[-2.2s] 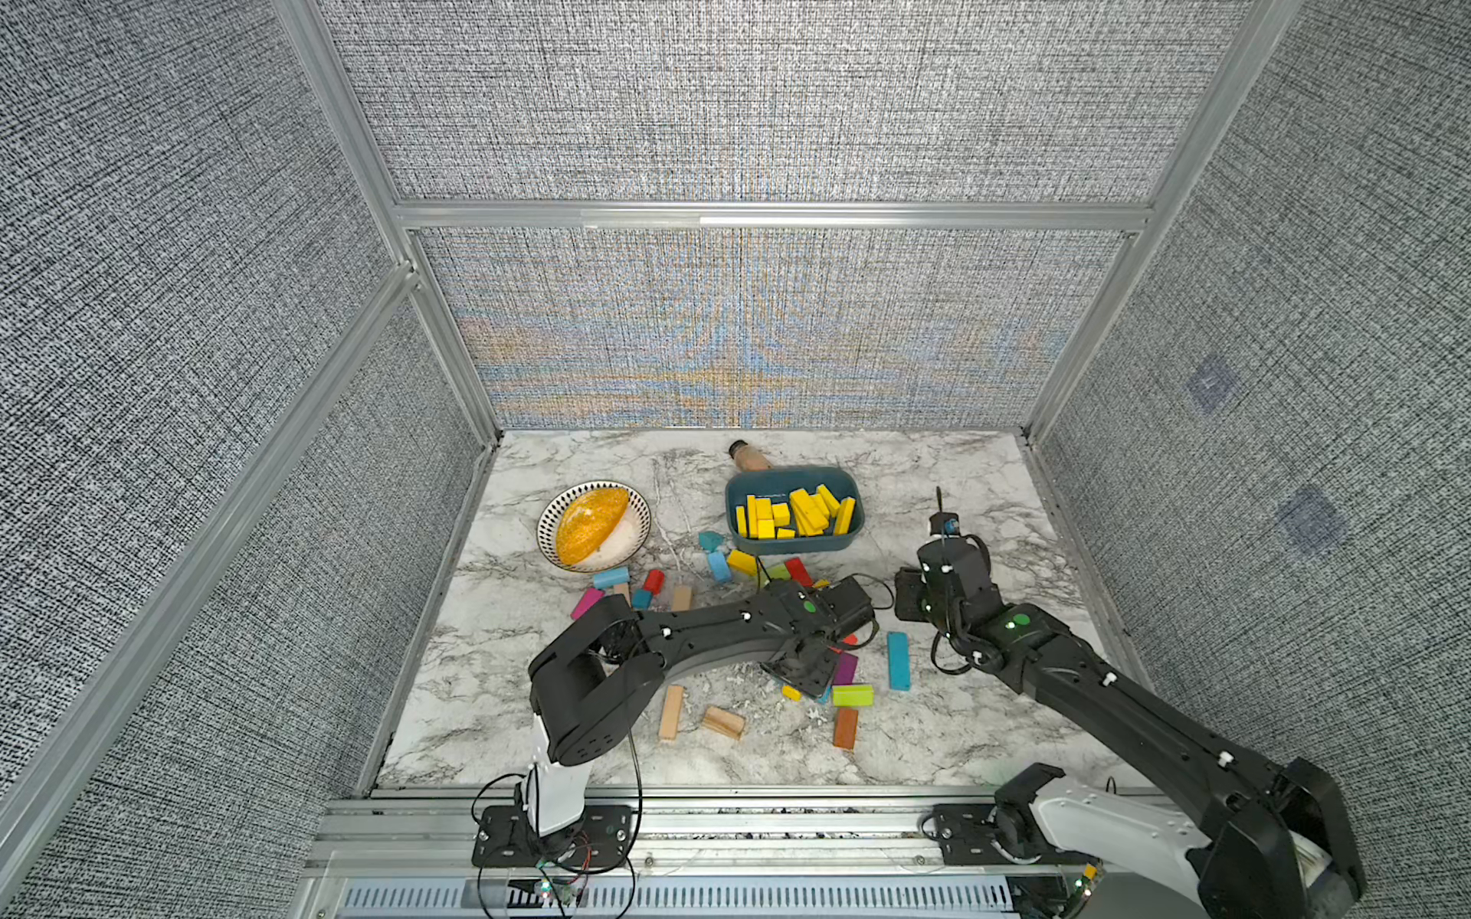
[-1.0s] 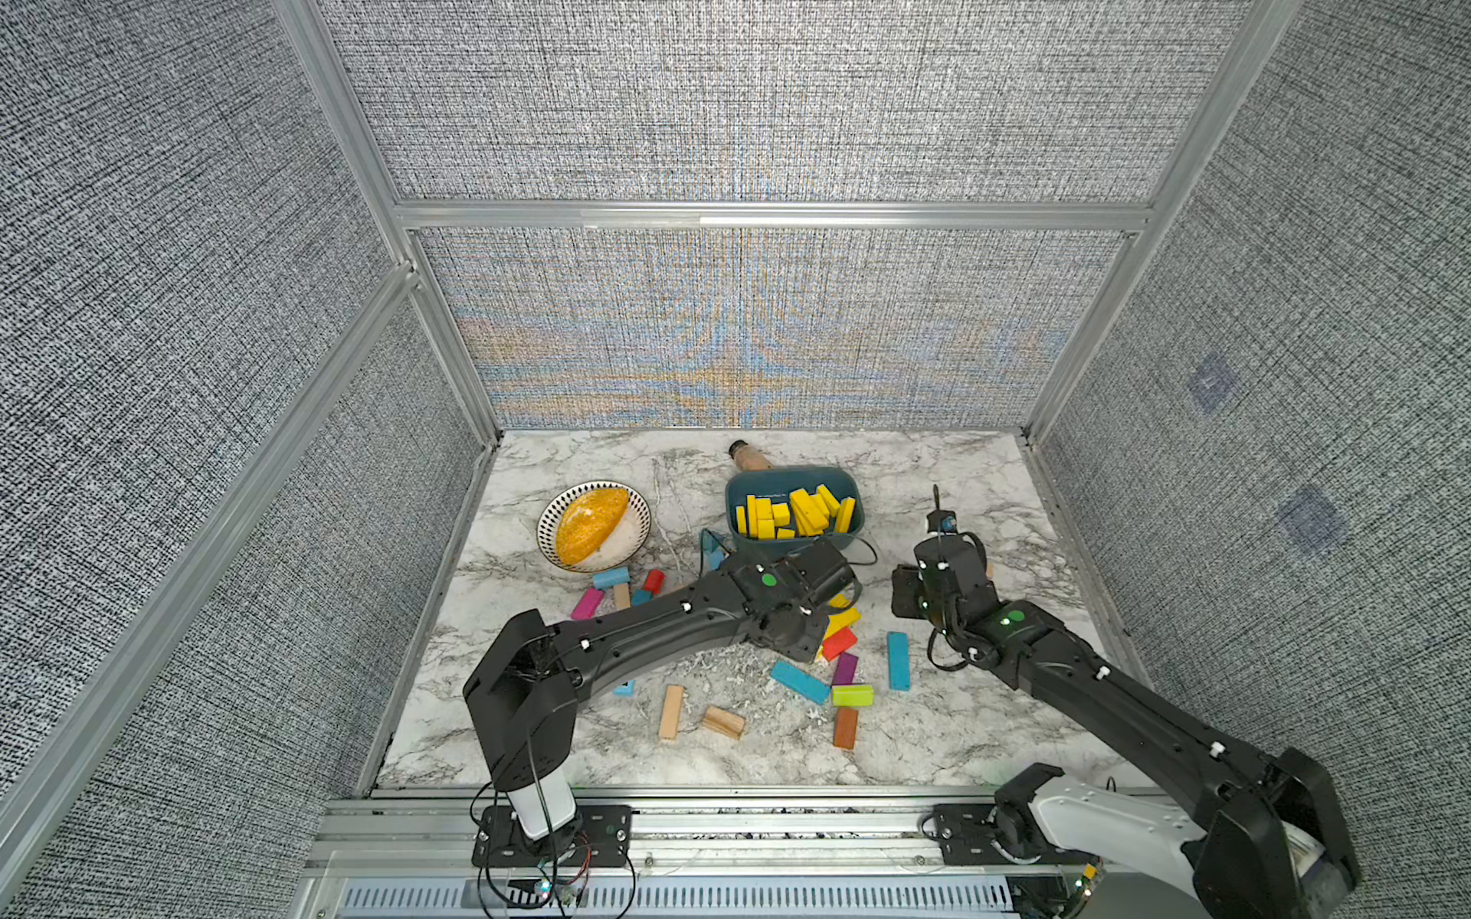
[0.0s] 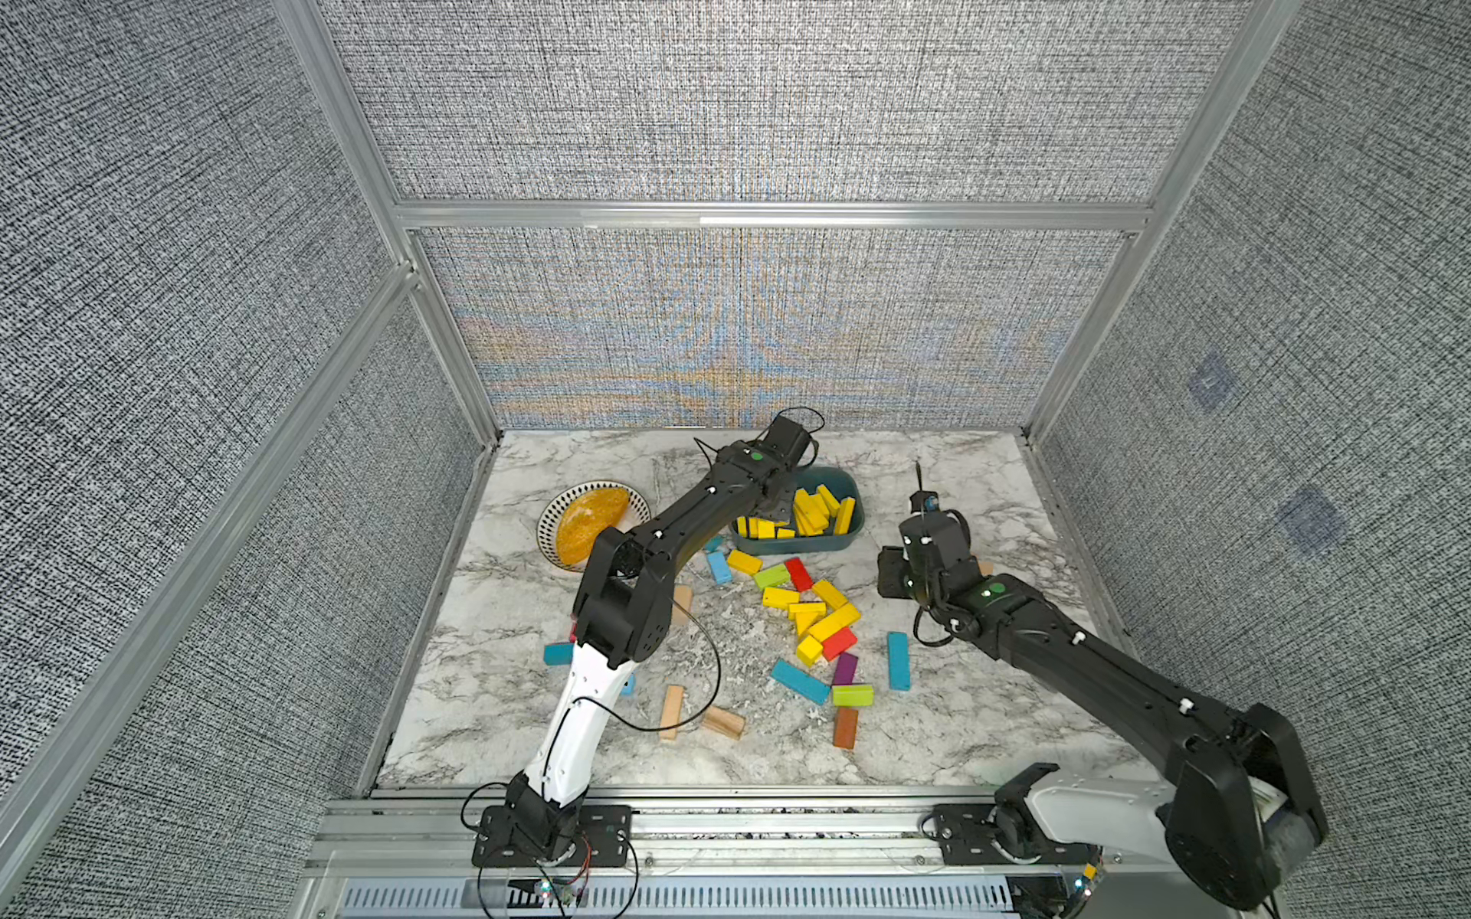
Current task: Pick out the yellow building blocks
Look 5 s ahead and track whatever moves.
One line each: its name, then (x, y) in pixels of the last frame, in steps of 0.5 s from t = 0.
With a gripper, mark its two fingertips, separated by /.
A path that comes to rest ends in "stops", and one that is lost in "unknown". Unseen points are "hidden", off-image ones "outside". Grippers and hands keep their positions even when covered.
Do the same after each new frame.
yellow rectangular block: (779, 597) (779, 597) (779, 597) (779, 597) (779, 597) (779, 597) (779, 597) hidden hidden hidden (791, 515)
left gripper: (770, 522)/(793, 526) (742, 545)/(766, 547) (714, 569)/(739, 569) (688, 591)/(713, 587) (669, 604)/(690, 595) (664, 611)/(685, 602) stops
right gripper: (880, 554)/(880, 593) (856, 558)/(861, 593) (831, 562)/(841, 593) (805, 570)/(822, 595) (775, 593)/(804, 609) (771, 599)/(800, 610) (771, 601)/(796, 608) (781, 568)/(804, 580) (783, 533)/(806, 546) (779, 514)/(802, 524) (776, 511)/(804, 524)

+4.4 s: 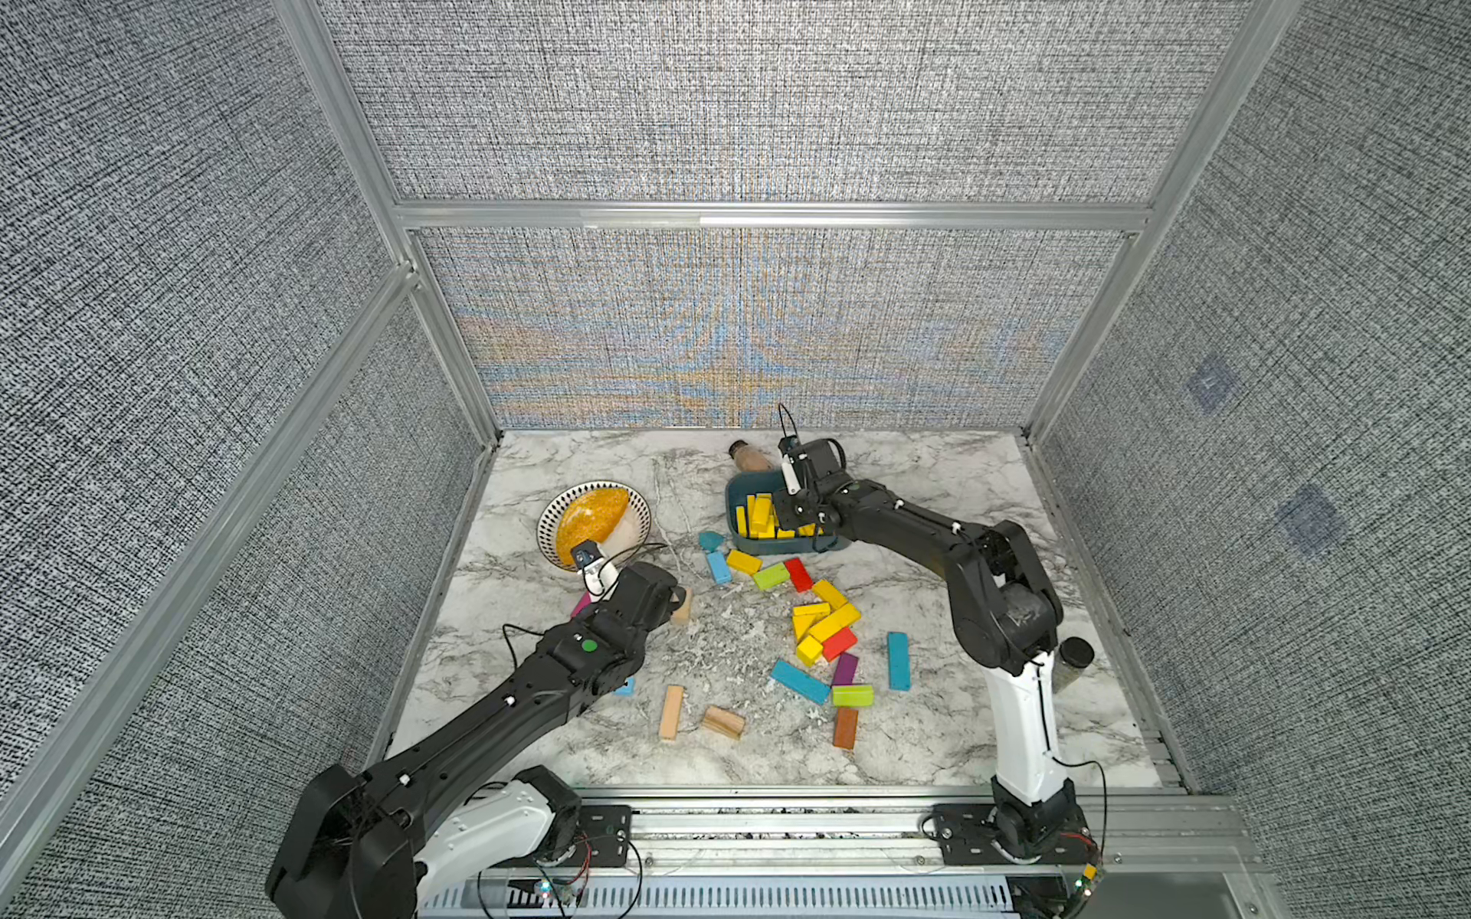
yellow rectangular block: (742, 561) (742, 561) (742, 561) (742, 561) (742, 561) (744, 546) (761, 519) (789, 510) stops
left gripper: (662, 613)/(685, 604) (659, 615)/(682, 606) (659, 614)/(682, 605) (662, 611)/(685, 602) (663, 609)/(686, 600) (662, 608)/(685, 599) (663, 604)/(686, 595) (667, 596)/(690, 587) (680, 592)/(704, 585) (725, 610)/(752, 610) (773, 623)/(800, 631)
right gripper: (779, 515)/(802, 524) (776, 512)/(804, 524) (767, 527)/(797, 542) (749, 570)/(777, 588) (736, 566)/(760, 583) (738, 552)/(761, 570) (758, 526)/(781, 545) (788, 505)/(808, 524) (818, 525)/(835, 552) (859, 575)/(870, 608) (876, 586)/(885, 622)

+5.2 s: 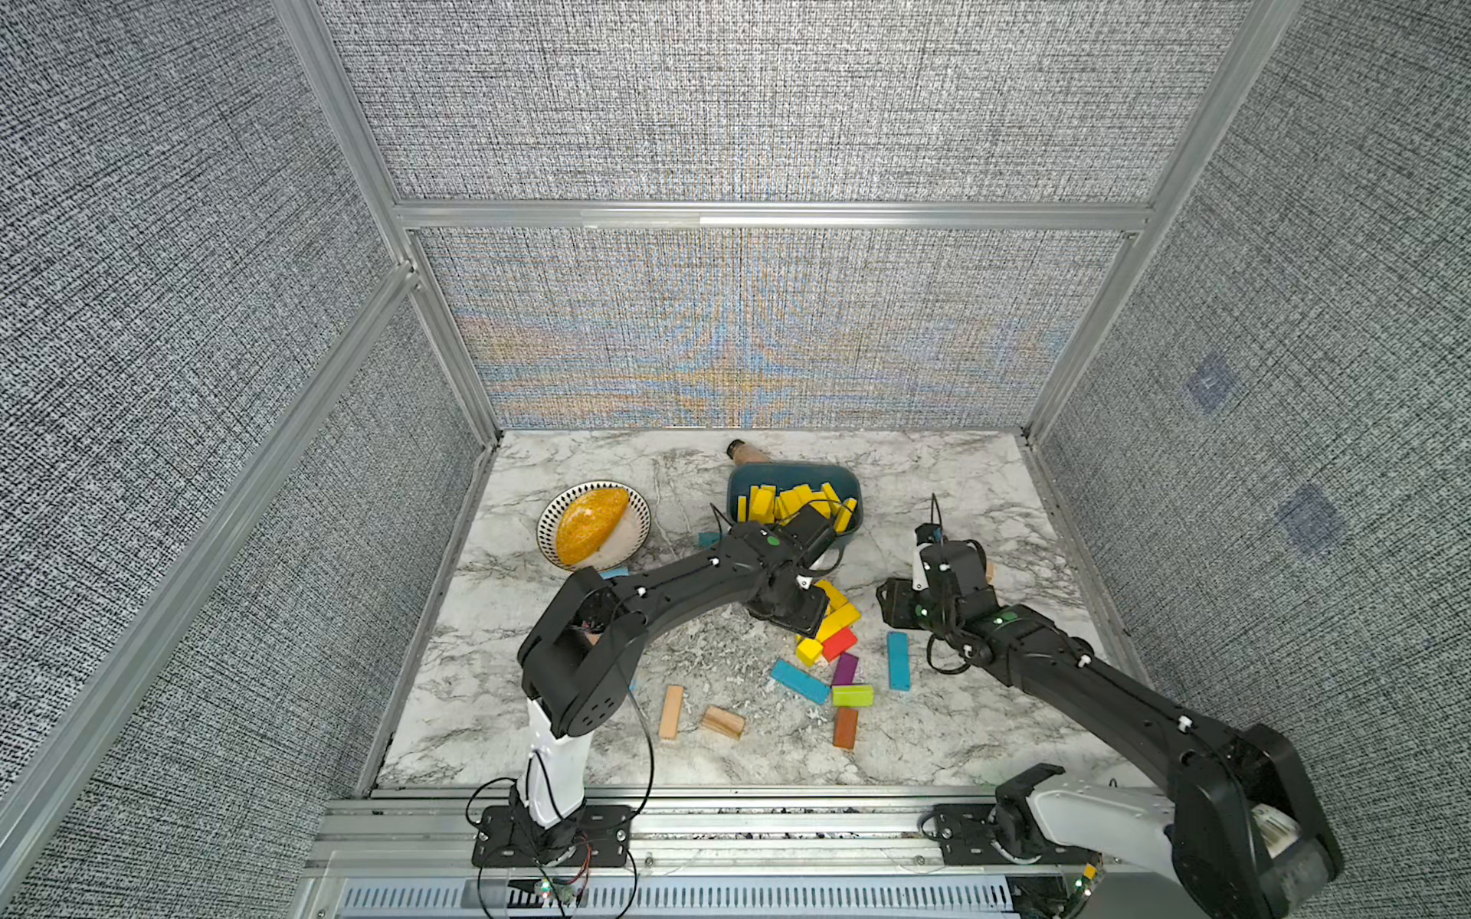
yellow wedge block: hidden hidden (804, 632) hidden hidden (770, 522) (770, 522) hidden (765, 515) stops
left gripper: (788, 625)/(814, 636) (788, 625)/(816, 634) (790, 623)/(816, 630) (782, 609)/(808, 616) (775, 578)/(800, 585) (771, 532)/(797, 537) (769, 516)/(798, 522) (753, 517)/(783, 523) (704, 569)/(731, 567) (673, 615)/(698, 602) (669, 616)/(694, 602)
right gripper: (878, 588)/(887, 625) (880, 588)/(889, 627) (878, 588)/(888, 625) (878, 584)/(887, 621) (877, 579)/(885, 616) (874, 574)/(882, 611) (875, 565)/(882, 603) (848, 572)/(861, 607) (811, 589)/(836, 614) (794, 603)/(824, 616) (793, 608)/(821, 618)

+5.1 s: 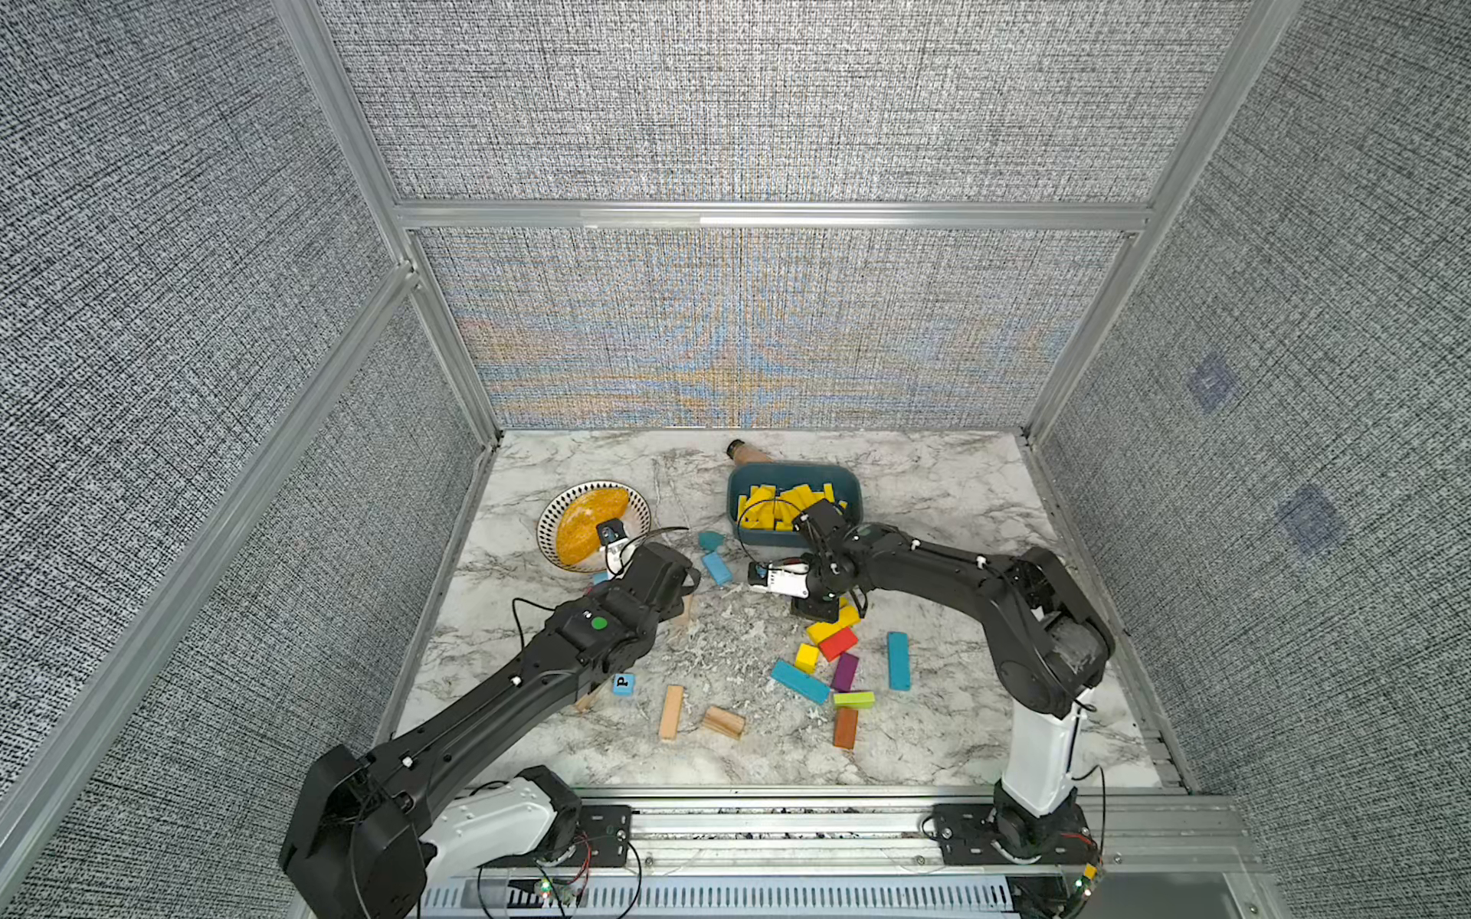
right gripper: (793, 609)/(821, 618) (800, 577)/(825, 590) (816, 506)/(835, 522) (818, 498)/(837, 513) (825, 495)/(844, 519) (842, 539)/(852, 572) (818, 576)/(834, 601) (816, 592)/(834, 611) (814, 582)/(832, 602) (801, 546)/(816, 565) (772, 514)/(786, 532)

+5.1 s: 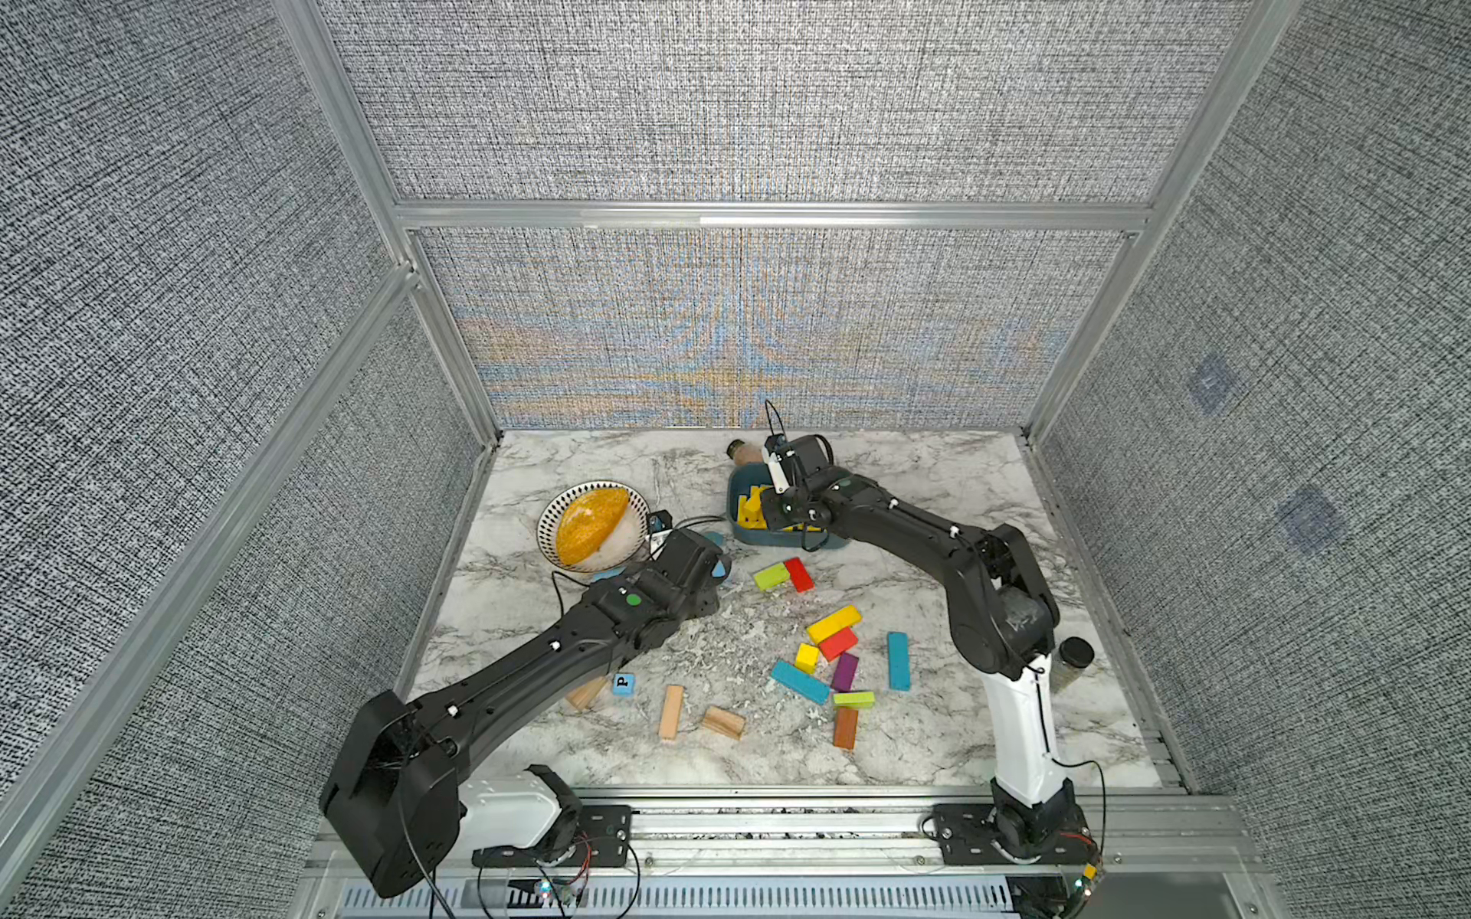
yellow cube: (807, 657) (807, 657) (807, 657) hidden hidden hidden hidden hidden (784, 524) stops
left gripper: (692, 616)/(717, 609) (706, 623)/(732, 618) (742, 634)/(770, 636) (760, 643)/(788, 649) (778, 652)/(807, 662) (795, 662)/(825, 675) (804, 649)/(829, 658) (790, 558)/(813, 567) (774, 515)/(798, 522) (769, 514)/(801, 521) (756, 511)/(786, 515)
right gripper: (765, 508)/(779, 526) (779, 507)/(794, 533) (818, 510)/(825, 545) (846, 525)/(851, 561) (873, 539)/(877, 578) (901, 554)/(903, 595) (903, 556)/(905, 597) (901, 554)/(903, 595) (896, 551)/(898, 592) (892, 549)/(895, 588) (862, 550)/(867, 586)

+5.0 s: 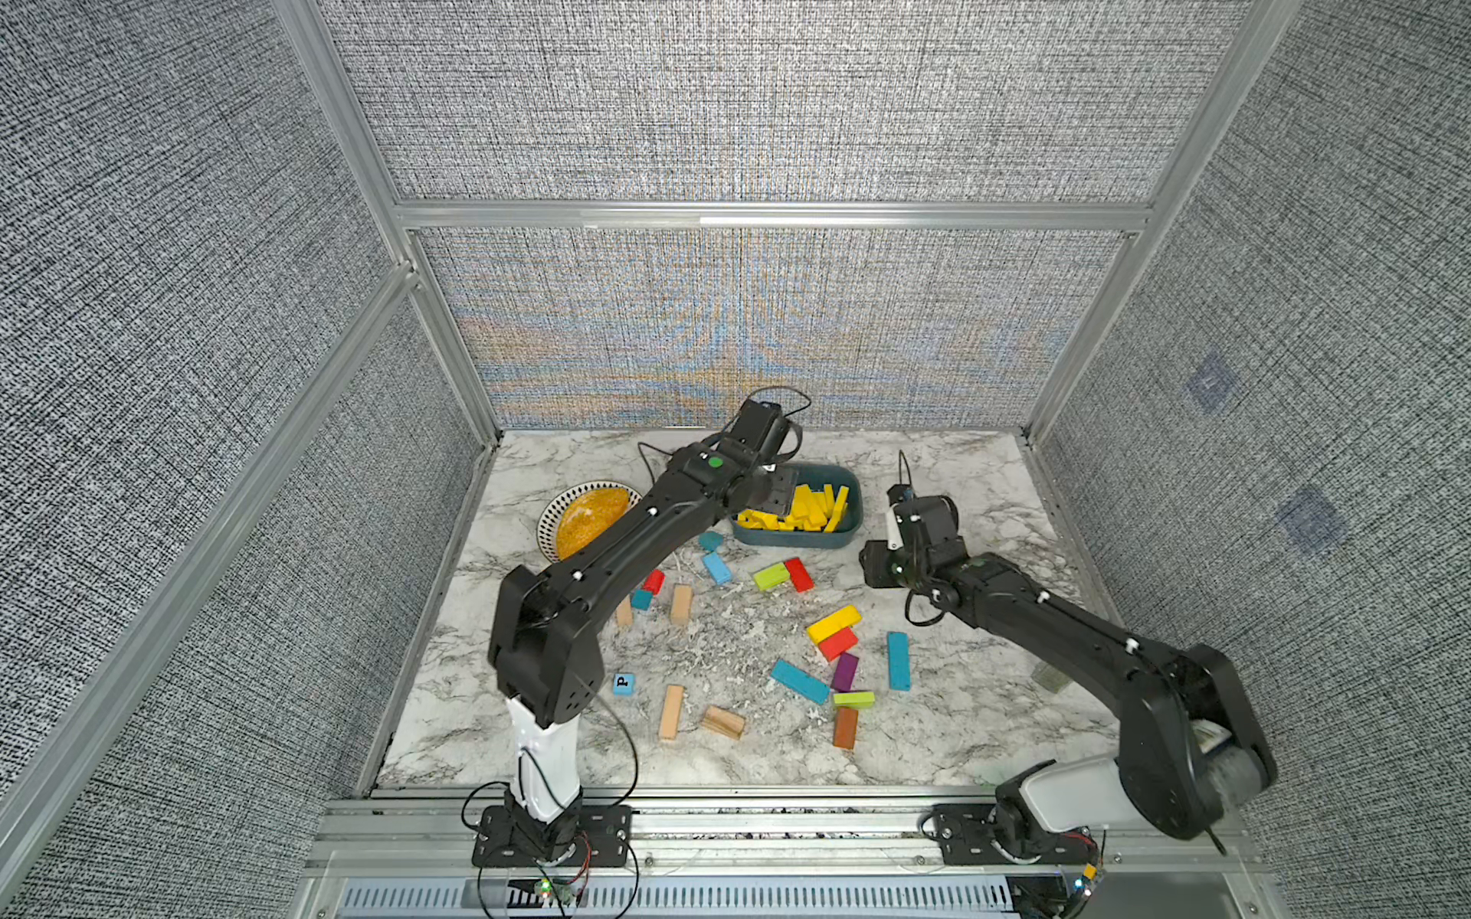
long yellow block: (834, 623) (834, 623) (830, 623) (826, 609) (824, 571) (828, 529) (832, 510) stops
left gripper: (758, 508)/(788, 512) (722, 556)/(749, 554) (710, 569)/(737, 564) (703, 573)/(728, 565) (696, 574)/(721, 565) (682, 572)/(707, 562) (639, 567)/(663, 562) (537, 567)/(555, 588) (513, 567)/(548, 585) (517, 566)/(578, 572) (521, 565)/(607, 559)
right gripper: (864, 549)/(869, 586) (837, 563)/(839, 595) (824, 605)/(850, 630) (823, 591)/(846, 612) (825, 551)/(846, 573) (821, 508)/(843, 528) (841, 492)/(858, 516) (918, 514)/(914, 550) (937, 528)/(930, 569) (936, 541)/(931, 582) (935, 553)/(933, 596)

